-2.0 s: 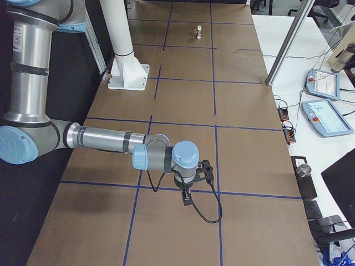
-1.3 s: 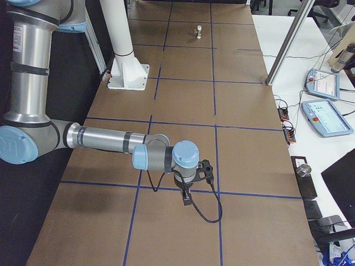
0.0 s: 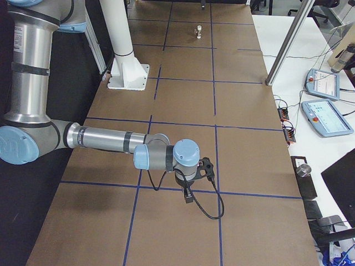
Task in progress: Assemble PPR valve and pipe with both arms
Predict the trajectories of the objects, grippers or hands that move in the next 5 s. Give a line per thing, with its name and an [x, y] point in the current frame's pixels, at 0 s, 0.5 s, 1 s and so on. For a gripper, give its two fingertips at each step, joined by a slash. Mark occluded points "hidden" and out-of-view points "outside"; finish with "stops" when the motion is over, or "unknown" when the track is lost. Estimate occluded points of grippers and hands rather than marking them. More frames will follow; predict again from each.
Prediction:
white PPR valve: [199, 32] [199, 32] [199, 32] [199, 32] [199, 32] [201, 31] [202, 31] [200, 40] [196, 56] [191, 71] [190, 73]
robot's left gripper: [202, 9]/[201, 13] [198, 22]/[198, 27] [197, 26]/[197, 31] [198, 26]/[198, 31] [198, 26]/[198, 32] [197, 30]/[197, 32] [198, 29]/[198, 31] [200, 33]/[200, 36] [194, 55]/[195, 58] [190, 67]/[190, 70] [189, 69]/[189, 72]

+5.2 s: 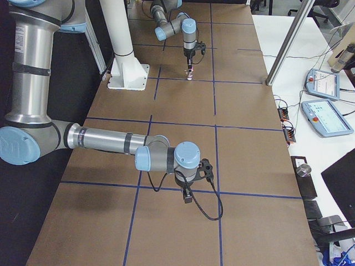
robot's left gripper: [188, 69]/[188, 73] [188, 70]/[188, 73] [188, 70]/[188, 74] [189, 64]/[189, 72] [195, 47]/[193, 53] [202, 21]/[199, 26] [198, 1]/[195, 5] outside/[191, 1] stops
robot's right gripper: [181, 178]/[186, 198] [181, 178]/[186, 197] [181, 179]/[186, 198] [181, 179]/[186, 198] [182, 178]/[188, 197] [186, 174]/[192, 193] [189, 168]/[196, 186] [191, 151]/[197, 167] [189, 143]/[195, 156] [186, 141]/[192, 153] [186, 145]/[190, 152]

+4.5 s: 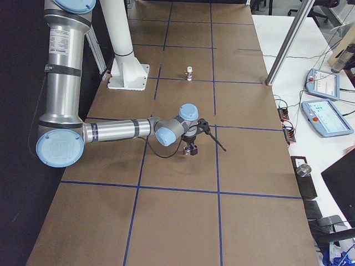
small metal pipe fitting: [186, 151] [186, 151] [188, 144] [192, 134] [196, 121] [197, 100] [197, 83] [194, 75] [192, 68] [191, 64] [190, 62]
robot's right gripper: [185, 141]/[192, 153] [186, 145]/[190, 152] [188, 143]/[190, 146] [195, 126]/[197, 129] [199, 111]/[201, 115] [199, 94]/[201, 97] [198, 80]/[200, 83] [196, 71]/[198, 74] [191, 65]/[193, 67] [190, 60]/[192, 62] [192, 58]/[193, 60]

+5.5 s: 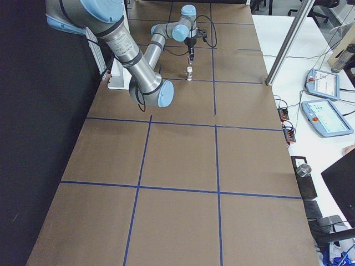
robot's right gripper: [191, 58]/[192, 61] [191, 60]/[191, 63] [190, 60]/[191, 63] [191, 61]/[191, 63] [191, 63]/[191, 65] [191, 62]/[191, 65] [190, 63]/[191, 66] stops

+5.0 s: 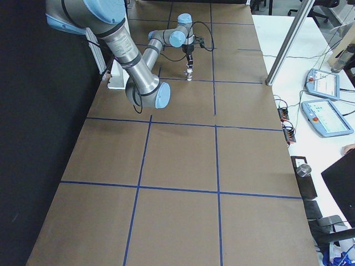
robot's right gripper: [190, 66]/[191, 68] [190, 66]/[191, 68] [190, 65]/[191, 68] [190, 59]/[192, 67] [198, 58]/[200, 67] [213, 76]/[217, 85] [219, 105]/[226, 117] [208, 136]/[215, 152] [193, 156]/[196, 174] [186, 162]/[189, 180] [186, 162]/[189, 180]

